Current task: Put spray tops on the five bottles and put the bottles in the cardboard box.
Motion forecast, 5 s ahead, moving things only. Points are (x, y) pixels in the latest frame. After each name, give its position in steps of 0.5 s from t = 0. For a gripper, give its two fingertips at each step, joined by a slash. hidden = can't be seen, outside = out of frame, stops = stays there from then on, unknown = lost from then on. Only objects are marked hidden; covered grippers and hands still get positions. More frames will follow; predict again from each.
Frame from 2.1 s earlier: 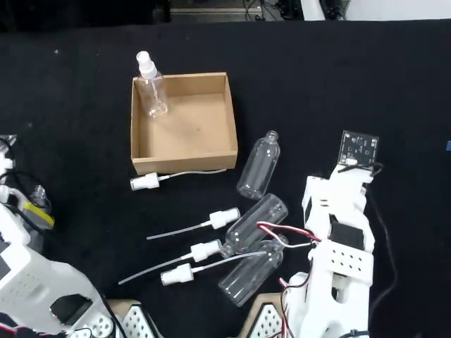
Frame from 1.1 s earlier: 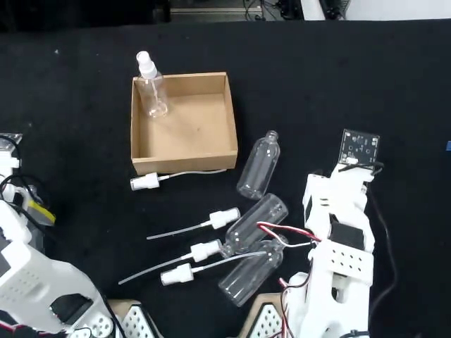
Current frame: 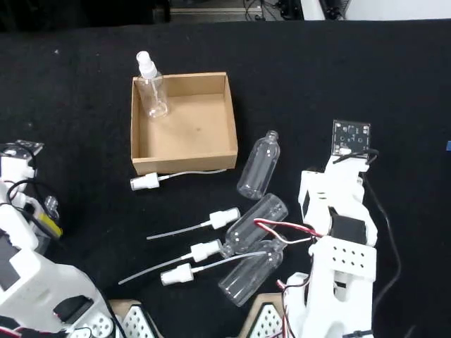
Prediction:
clear plastic bottle: (45, 221) (44, 221) (28, 213) (7, 201) hidden hidden hidden hidden hidden hidden hidden
white spray top with tube: (169, 178) (169, 178) (169, 178) (169, 178) (169, 178) (169, 178) (169, 178) (169, 178) (171, 179) (177, 184) (180, 199)
left gripper: (37, 238)/(61, 234) (34, 238)/(58, 234) (21, 227)/(47, 221) (6, 213)/(33, 204) outside outside outside outside outside outside outside
right gripper: (318, 194)/(325, 196) (317, 194)/(324, 196) (279, 199)/(285, 196) (206, 214)/(210, 204) (146, 202)/(150, 181) (142, 195)/(143, 173) (146, 193)/(145, 172) (150, 192)/(149, 172) (154, 189)/(152, 173) (157, 190)/(155, 179) (155, 203)/(156, 192)

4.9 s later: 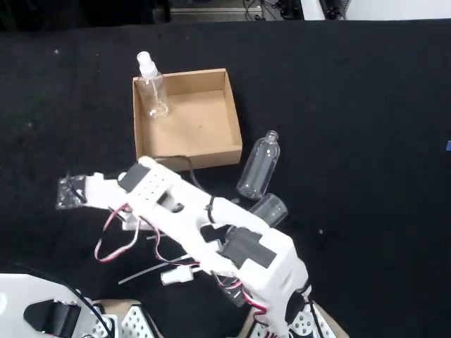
clear plastic bottle: hidden hidden hidden hidden hidden hidden (89, 143) (164, 156) (177, 157) stops
white spray top with tube: (180, 199) hidden hidden hidden hidden hidden (249, 70) (248, 56) (202, 63) (215, 65) (183, 81)
left gripper: outside outside outside outside outside outside (72, 141)/(116, 137) (155, 145)/(190, 154) (167, 142)/(204, 150) stops
right gripper: (155, 203)/(156, 192) (159, 202)/(161, 191) (167, 201)/(166, 189) (171, 190)/(173, 179) (176, 157)/(183, 148) (200, 109)/(217, 103) (238, 51)/(266, 48) (238, 32)/(268, 32) (190, 42)/(219, 40) (204, 46)/(239, 44) (168, 68)/(200, 59)

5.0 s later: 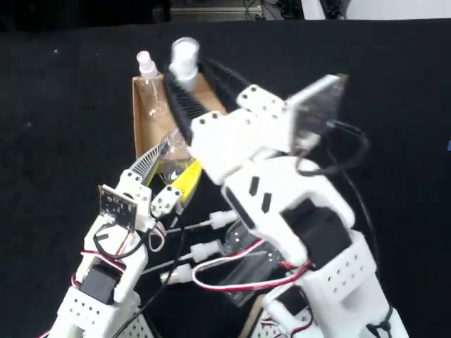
clear plastic bottle: (176, 157) (176, 156) (162, 152) (147, 148) (138, 145) (137, 142) (137, 142) (137, 142) (136, 138) (140, 133) (150, 121)
white spray top with tube: (183, 81) (173, 137) (157, 132) (140, 128) (129, 125) (126, 124) (126, 124) (126, 124) (123, 122) (130, 114) (144, 100)
left gripper: (167, 142)/(204, 150) (166, 142)/(203, 150) (150, 138)/(187, 142) (133, 133)/(172, 133) (121, 129)/(161, 127) (118, 125)/(159, 123) (118, 125)/(159, 123) (118, 125)/(159, 123) (114, 123)/(158, 119) (122, 117)/(162, 115) (136, 105)/(171, 105)
right gripper: (168, 68)/(200, 59) (141, 120)/(171, 93) (183, 127)/(205, 110) (225, 134)/(239, 127) (249, 141)/(257, 139) (247, 144)/(254, 143) (244, 148)/(251, 146) (244, 150)/(251, 149) (244, 150)/(251, 149) (250, 147)/(257, 145) (277, 141)/(284, 140)

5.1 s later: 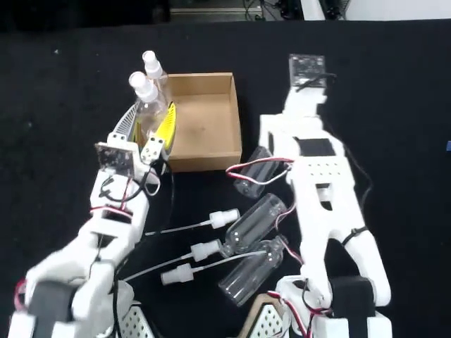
clear plastic bottle: (152, 118) (160, 120) (156, 123) (156, 117) (157, 117) (159, 118) (160, 120) (161, 122) stops
white spray top with tube: (147, 97) (156, 99) (151, 104) (151, 96) (152, 97) (155, 98) (156, 101) (157, 104) stops
left gripper: (138, 103)/(173, 102) (148, 102)/(179, 103) (143, 108)/(174, 108) (144, 102)/(174, 101) (144, 102)/(175, 102) (145, 102)/(178, 102) (145, 99)/(179, 100) (145, 97)/(180, 99) (143, 105)/(179, 108) (138, 127)/(176, 134) (108, 154)/(139, 157)

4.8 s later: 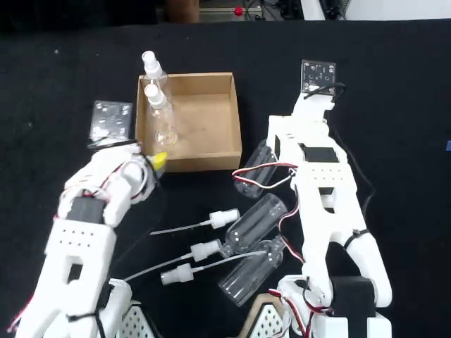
clear plastic bottle: (162, 123) (162, 123) (162, 123) (162, 123) (162, 123) (152, 125) stops
white spray top with tube: (158, 106) (158, 106) (158, 106) (158, 106) (158, 106) (147, 106) stops
left gripper: (127, 146)/(167, 154) (79, 166)/(97, 161) (73, 167)/(80, 163) (72, 165)/(79, 161) stops
right gripper: (292, 142)/(300, 142) (293, 139)/(300, 139) (223, 143)/(230, 140) (207, 141)/(214, 138) (192, 139)/(199, 135) (169, 142)/(176, 138) (176, 141)/(183, 137) (169, 147)/(176, 143) (160, 150)/(167, 147) (158, 149)/(166, 145) (156, 147)/(164, 143)

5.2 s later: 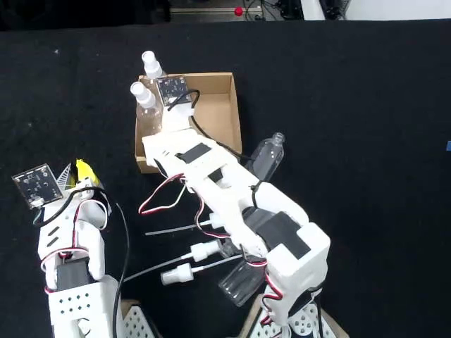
clear plastic bottle: (151, 123) (151, 122) (151, 120) (151, 118) (151, 117) (151, 117) (151, 117) (150, 116) (150, 116) (150, 112) (149, 111)
white spray top with tube: (146, 105) (146, 104) (146, 101) (146, 99) (145, 98) (145, 98) (145, 98) (144, 97) (143, 96) (135, 93) (133, 92)
right gripper: (156, 146)/(163, 142) (155, 145)/(163, 141) (154, 143)/(162, 138) (153, 141)/(161, 137) (153, 140)/(161, 135) (164, 139)/(172, 134) (167, 130)/(177, 121) (165, 122)/(171, 113) (163, 120)/(168, 109) (163, 103)/(169, 94) (164, 105)/(170, 97)

